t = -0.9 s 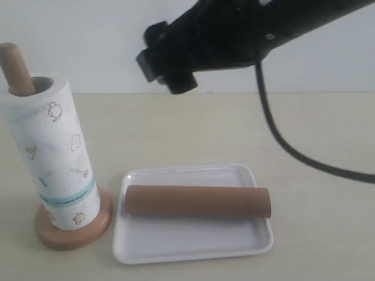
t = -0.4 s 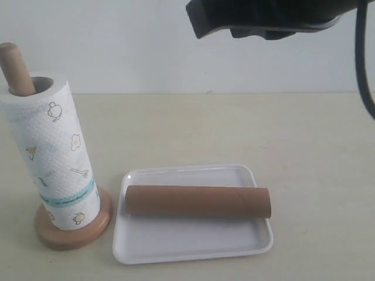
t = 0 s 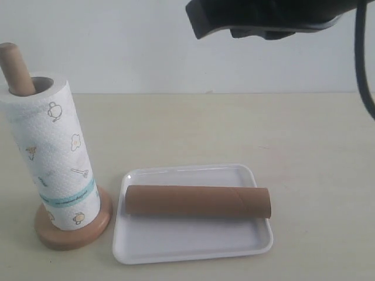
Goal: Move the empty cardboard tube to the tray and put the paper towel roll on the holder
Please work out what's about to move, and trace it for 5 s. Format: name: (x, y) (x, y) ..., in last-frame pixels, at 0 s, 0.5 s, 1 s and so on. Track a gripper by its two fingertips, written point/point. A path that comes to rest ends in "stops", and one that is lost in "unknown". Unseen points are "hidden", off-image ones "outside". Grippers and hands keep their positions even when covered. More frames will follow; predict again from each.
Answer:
robot's right gripper: (232, 25)/(235, 24) outside outside outside outside outside outside outside outside stops

